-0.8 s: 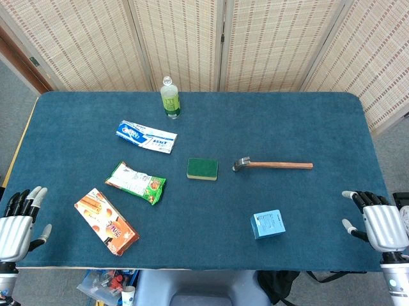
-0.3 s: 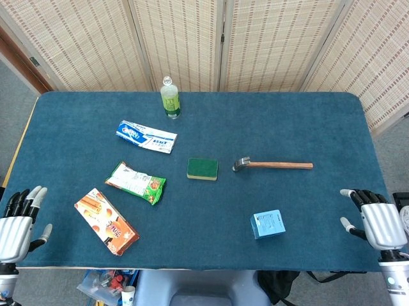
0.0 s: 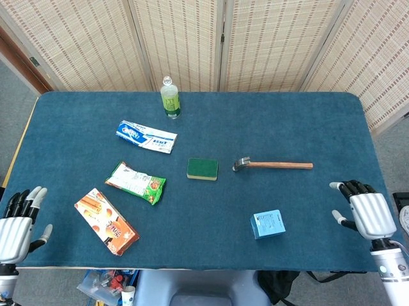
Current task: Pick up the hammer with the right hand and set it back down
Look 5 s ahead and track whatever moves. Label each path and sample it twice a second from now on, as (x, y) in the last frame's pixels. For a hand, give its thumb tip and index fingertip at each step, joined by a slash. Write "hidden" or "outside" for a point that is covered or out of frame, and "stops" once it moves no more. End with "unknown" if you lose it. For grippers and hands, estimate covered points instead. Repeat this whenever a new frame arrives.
claw hammer with wooden handle: (270, 164) (270, 164) (270, 164) (270, 164) (270, 164) (270, 164) (270, 164) (270, 164) (274, 161) (286, 160) (293, 162)
left robot hand: (51, 226)/(46, 189) (48, 228)/(42, 191) (45, 230)/(38, 193) (43, 231)/(36, 194) (42, 230)/(35, 194) (41, 231)/(33, 195) (39, 232)/(32, 195) (38, 232)/(31, 196) (40, 233)/(31, 196) stops
right robot hand: (334, 212)/(330, 185) (302, 194)/(295, 169) (277, 178)/(270, 156) (267, 175)/(260, 155) (259, 172)/(252, 156) (257, 171)/(251, 158) (255, 169)/(251, 159) (255, 167)/(251, 159) (258, 165)/(254, 157) (267, 164)/(263, 155) (270, 164)/(266, 155)

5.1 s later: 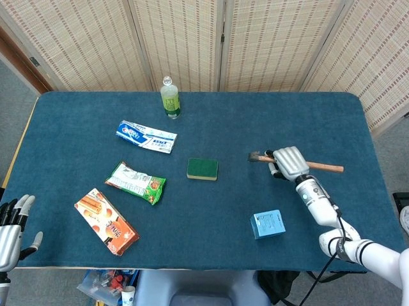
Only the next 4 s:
claw hammer with wooden handle: (294, 163) (267, 168) (249, 166) (247, 166) (249, 164) (249, 166) (265, 160) (277, 156) (268, 169)
right robot hand: (270, 164)/(266, 156) (245, 171)/(240, 163) (228, 169)/(223, 161) (226, 168)/(221, 161) (228, 167)/(224, 159) (228, 167)/(224, 160) (244, 160)/(241, 152) (260, 159)/(256, 147) (271, 161)/(267, 131)

